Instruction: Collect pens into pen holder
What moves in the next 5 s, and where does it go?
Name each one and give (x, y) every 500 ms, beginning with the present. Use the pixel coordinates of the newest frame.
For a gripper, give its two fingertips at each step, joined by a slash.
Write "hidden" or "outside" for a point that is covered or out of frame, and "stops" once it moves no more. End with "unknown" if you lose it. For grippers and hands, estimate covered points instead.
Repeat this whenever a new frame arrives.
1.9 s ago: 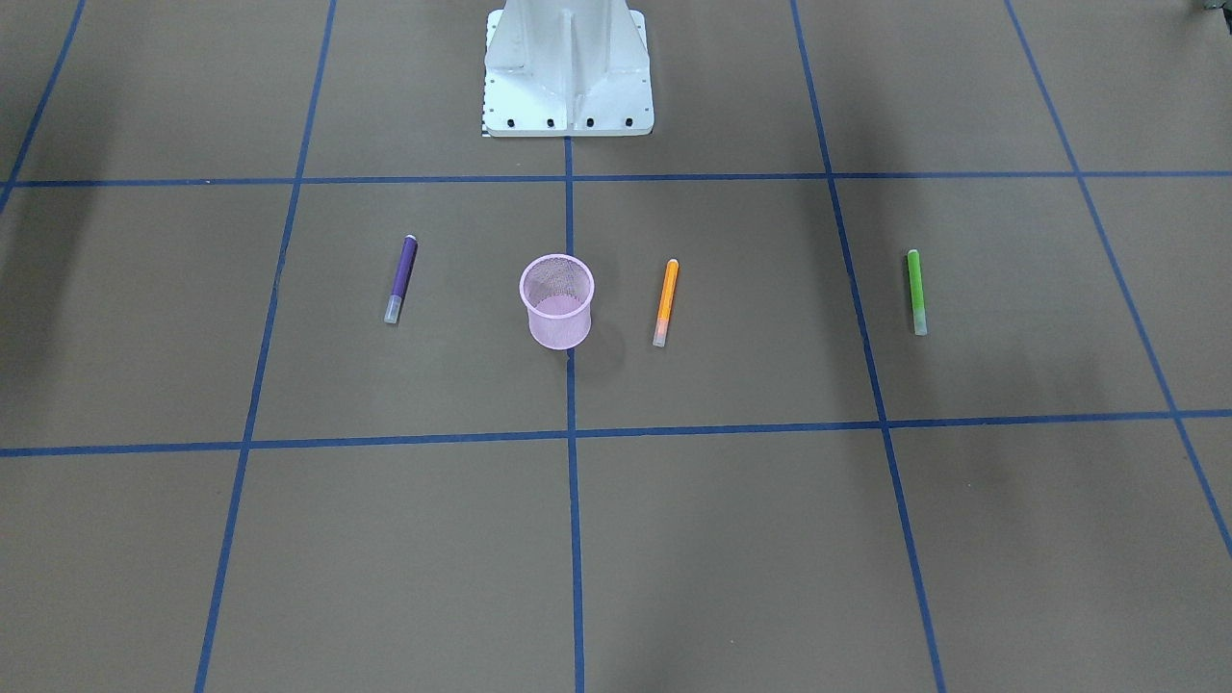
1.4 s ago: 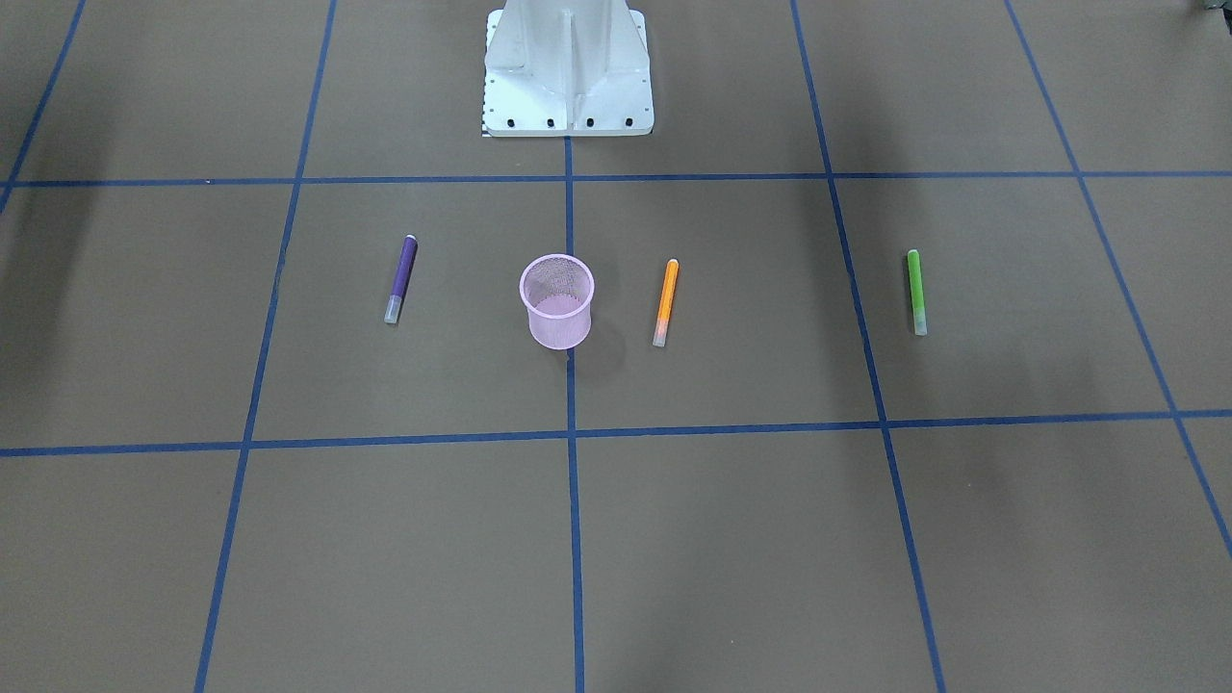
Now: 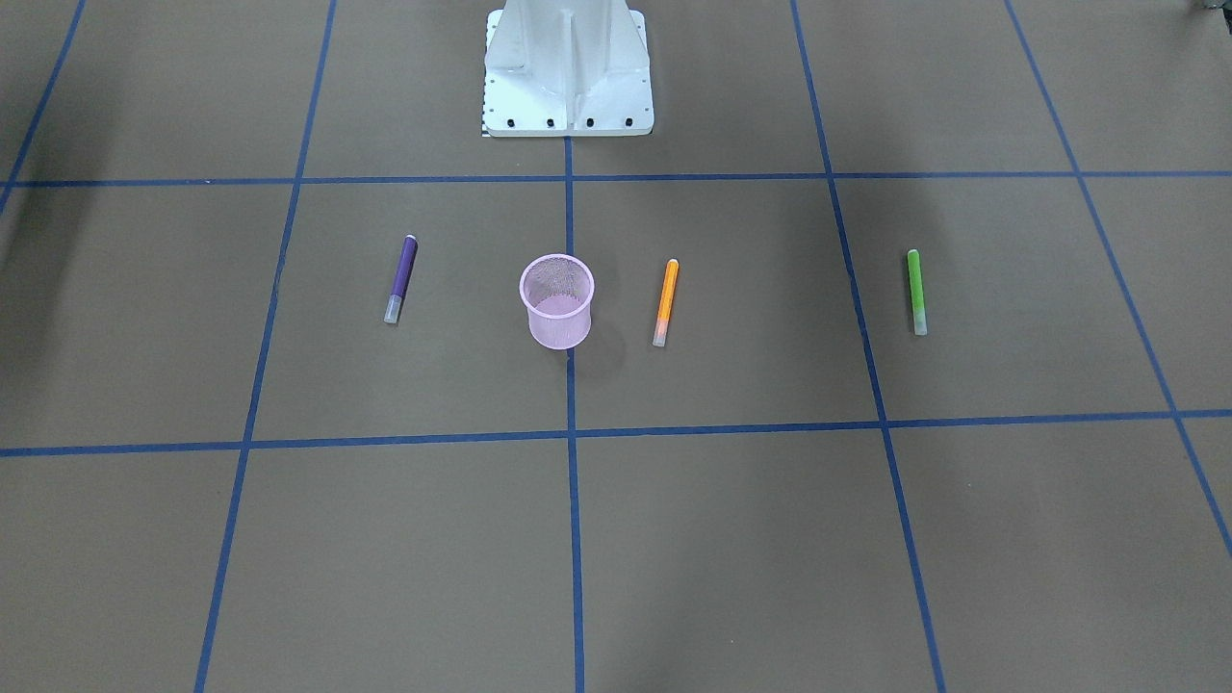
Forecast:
yellow pen: hidden hidden hidden hidden hidden hidden hidden hidden (104, 383) (301, 351) (450, 326)
robot's right gripper: outside outside outside outside outside outside outside outside (32, 418)/(18, 423) (323, 384)/(311, 392) (499, 330)/(487, 338)

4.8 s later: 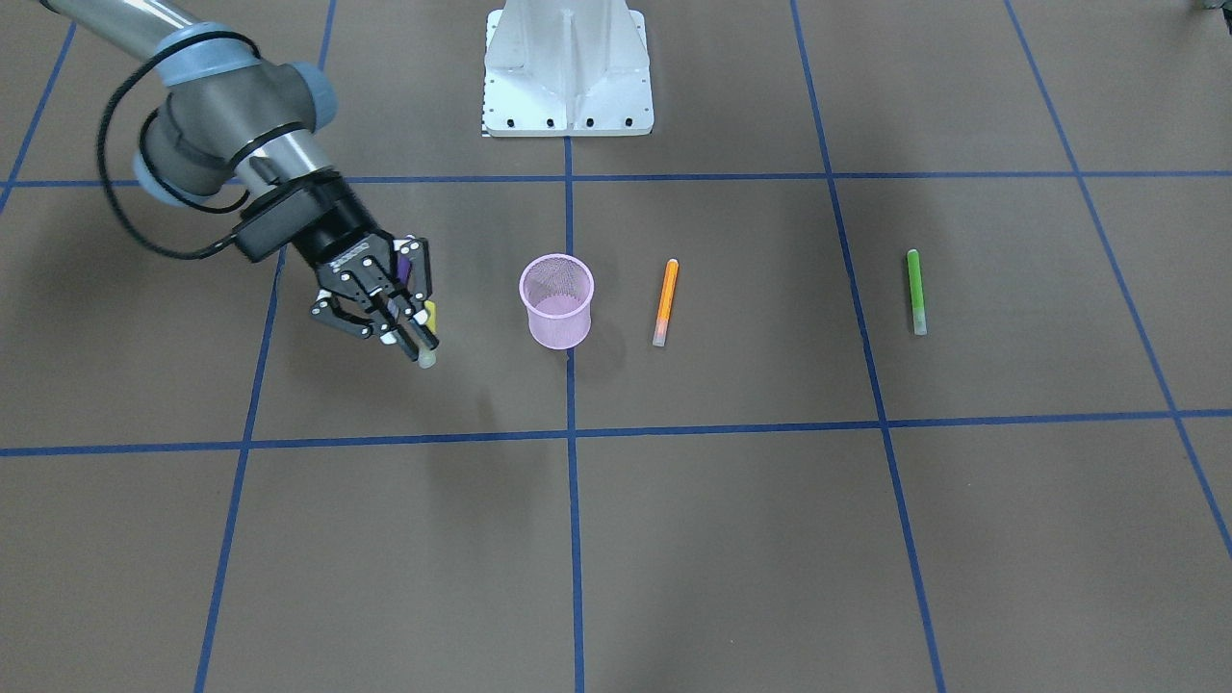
yellow pen: (427, 331) (476, 321) (525, 310) (560, 302) stops
robot's left gripper: outside outside outside outside outside (1212, 279)/(1137, 250) (1106, 299)/(1036, 281) (1001, 308)/(936, 295) (956, 329)/(899, 317) (943, 332)/(899, 323) (950, 322)/(911, 313)
robot's right gripper: (433, 353)/(421, 361) (540, 309)/(527, 316) (569, 280)/(555, 287) (591, 261)/(542, 284) (602, 253)/(526, 285) (518, 321)/(436, 343) (337, 358)/(243, 376) (111, 352)/(6, 382) (54, 347)/outside (43, 346)/outside (42, 346)/outside

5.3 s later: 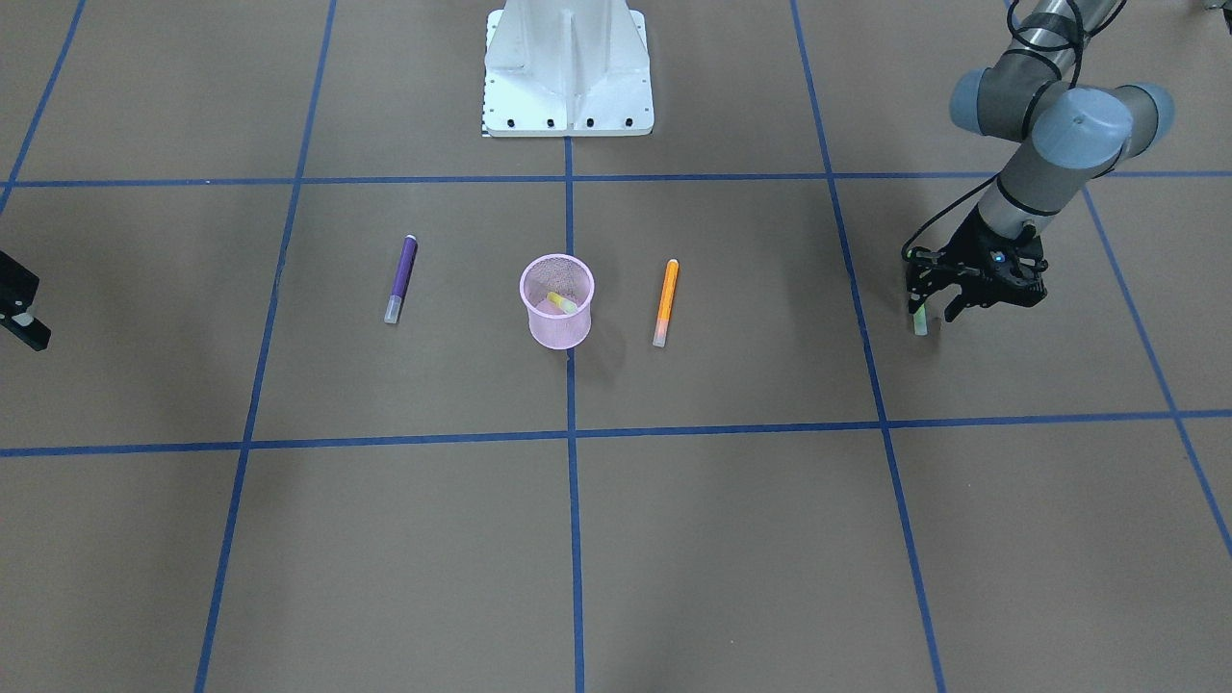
green pen: (916, 293) (916, 293) (916, 291) (894, 286) (814, 278) (734, 269) (672, 270) (614, 273) (562, 276) stops
robot's left gripper: (944, 319)/(910, 311) (932, 320)/(904, 313) (923, 320)/(907, 316) (915, 314)/(904, 311) (847, 332)/(835, 325) (714, 293)/(702, 282) (589, 256)/(578, 245) (548, 292)/(537, 281) (550, 298)/(528, 276) (567, 296)/(511, 239) (591, 285)/(531, 232)

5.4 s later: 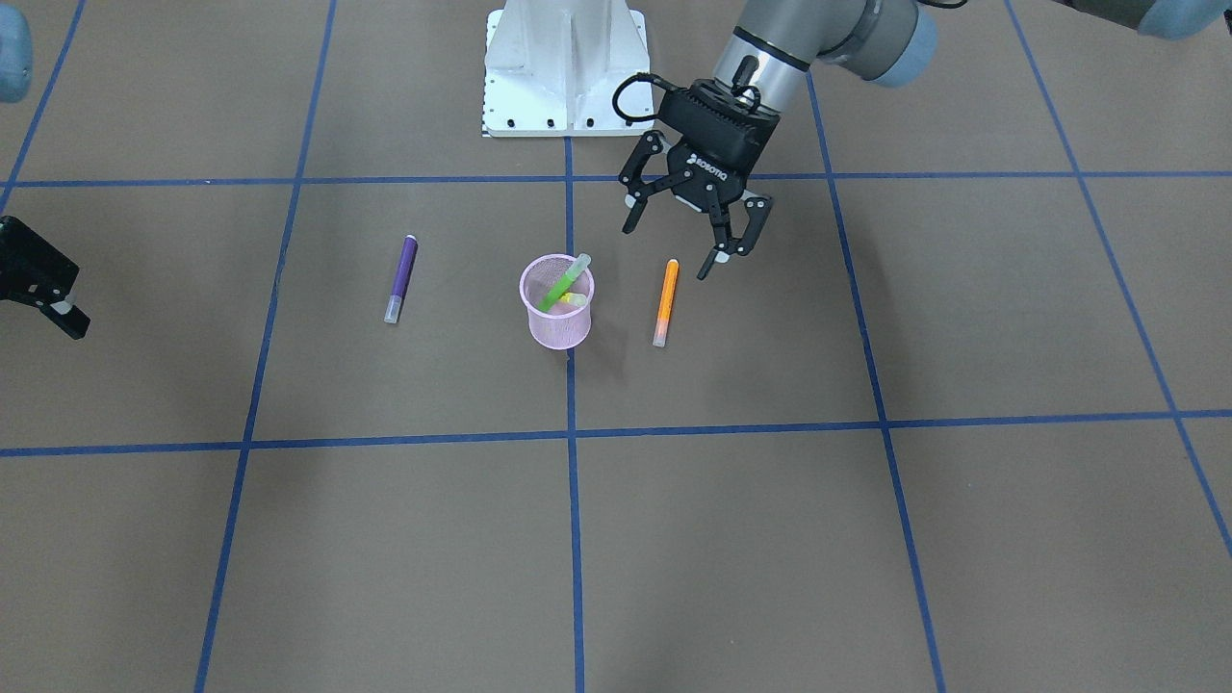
purple pen: (400, 279) (400, 279) (400, 279) (400, 279) (400, 279) (400, 279) (400, 279) (406, 288) (412, 296) (418, 304) (458, 290)
robot's left gripper: (689, 278)/(623, 234) (827, 256)/(747, 220) (897, 253)/(812, 220) (902, 245)/(816, 211) (905, 242)/(817, 209) (912, 247)/(823, 215) (913, 247)/(823, 216) (913, 247)/(824, 216) (915, 248)/(827, 218) (892, 251)/(807, 219) (882, 255)/(799, 224)
robot's right gripper: (79, 334)/outside (178, 305)/(85, 320) (298, 290)/(218, 289) (389, 285)/(320, 278) (421, 293)/(364, 287) (412, 298)/(376, 294) (405, 297)/(381, 294) (402, 295)/(389, 294) (397, 307)/(385, 305) (427, 314)/(413, 313) (494, 286)/(479, 286)

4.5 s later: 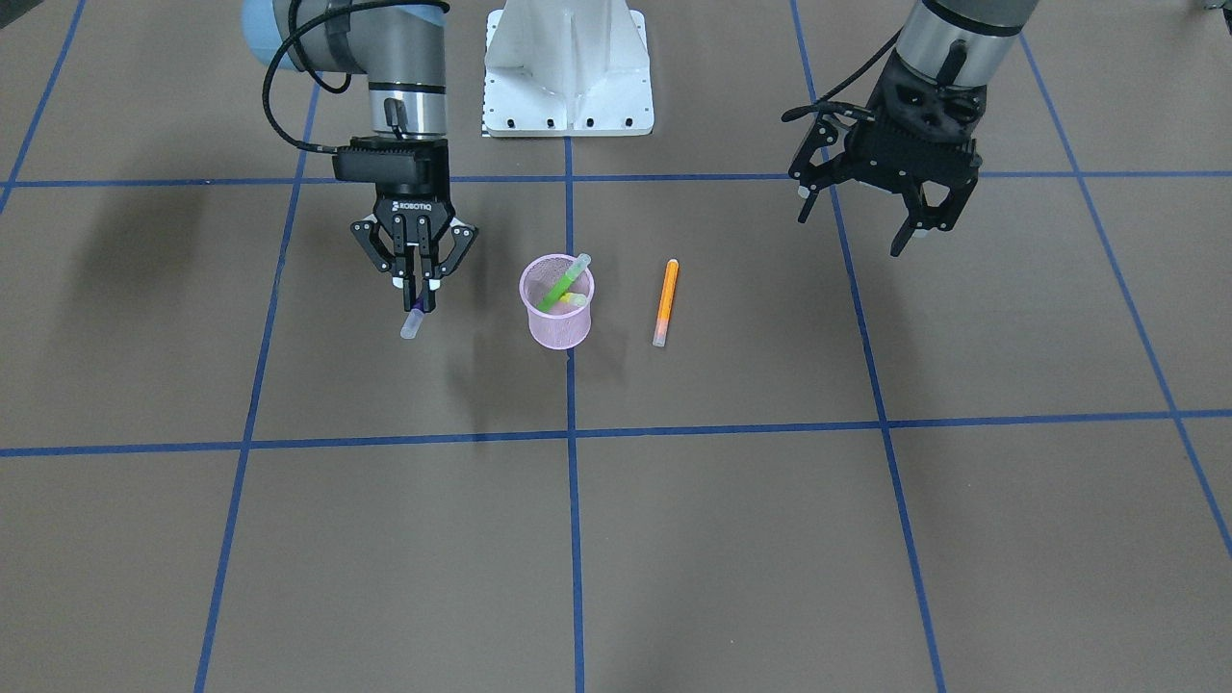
purple pen: (418, 304) (458, 290) (498, 276) (521, 271) (529, 273) (537, 276) (540, 281) (543, 291) (551, 306) stops
robot's left gripper: (892, 250)/(807, 219) (882, 255)/(799, 224) (880, 255)/(798, 224) (880, 255)/(798, 224) (880, 255)/(798, 224) (880, 256)/(798, 225) (879, 262)/(797, 232) (880, 263)/(798, 233) (880, 263)/(798, 233) (875, 262)/(794, 232) (823, 257)/(748, 229)
robot's right gripper: (426, 314)/(412, 314) (493, 286)/(479, 286) (522, 288)/(508, 288) (533, 292)/(519, 291) (551, 284)/(537, 284) (549, 290)/(534, 289) (546, 296)/(532, 296) (552, 300)/(536, 300) (571, 294)/(526, 293) (582, 288)/(503, 291) (505, 347)/(420, 349)

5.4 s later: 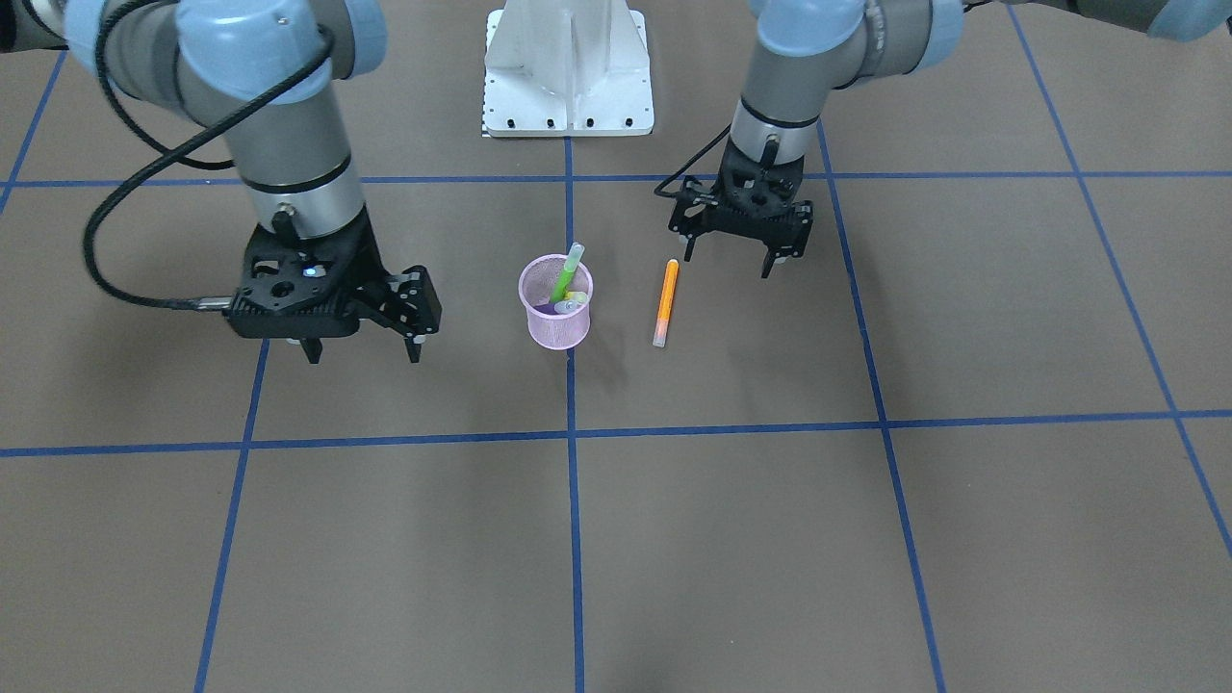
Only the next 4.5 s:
orange pen: (666, 302) (666, 302) (666, 302) (666, 302) (666, 302) (666, 302) (664, 302) (622, 291) (581, 280) (551, 271)
robot's left gripper: (755, 278)/(685, 262) (702, 333)/(636, 320) (683, 344)/(644, 335) (677, 342)/(649, 336) (669, 333)/(644, 327) (669, 332)/(650, 327) (664, 330)/(653, 327) (639, 314)/(627, 309) (563, 288)/(552, 279) (533, 295)/(523, 283)
robot's right gripper: (405, 357)/(312, 359) (304, 356)/(203, 367) (292, 355)/(190, 367) stops

